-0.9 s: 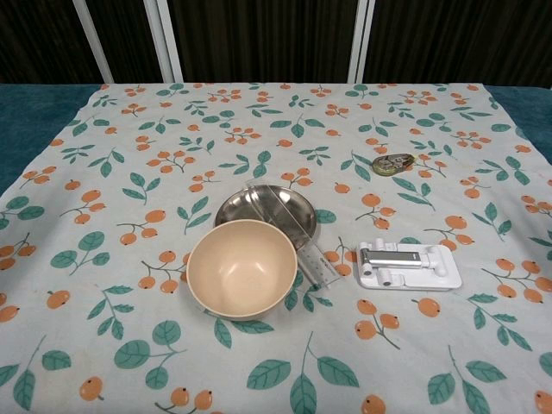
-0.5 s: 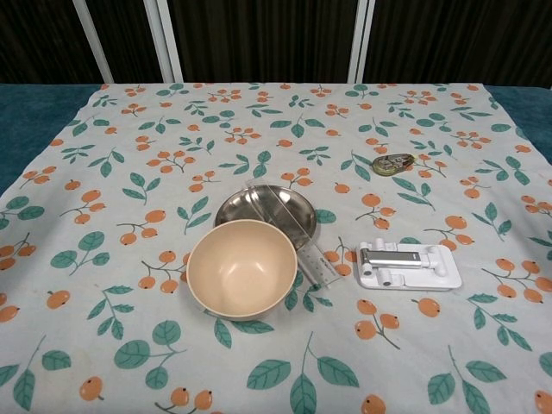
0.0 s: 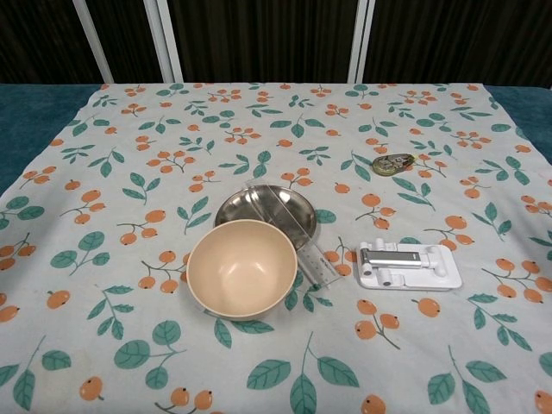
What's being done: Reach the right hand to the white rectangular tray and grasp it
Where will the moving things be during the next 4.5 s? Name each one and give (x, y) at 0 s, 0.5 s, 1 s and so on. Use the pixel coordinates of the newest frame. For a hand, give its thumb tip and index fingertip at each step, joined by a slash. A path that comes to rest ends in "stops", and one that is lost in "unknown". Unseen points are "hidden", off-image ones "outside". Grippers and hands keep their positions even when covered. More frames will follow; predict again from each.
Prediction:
white rectangular tray (folded phone stand): (409, 266) (409, 266) (409, 266) (409, 266) (409, 266) (409, 266) (409, 265) (411, 264) (417, 229) (417, 166)
right robot hand: outside outside (518, 295)/(462, 191) (455, 300)/(411, 204) (425, 302)/(387, 212) (398, 298)/(368, 226) (401, 297)/(376, 240) (399, 284)/(380, 239) (405, 247)/(385, 199) (410, 171)/(396, 130)

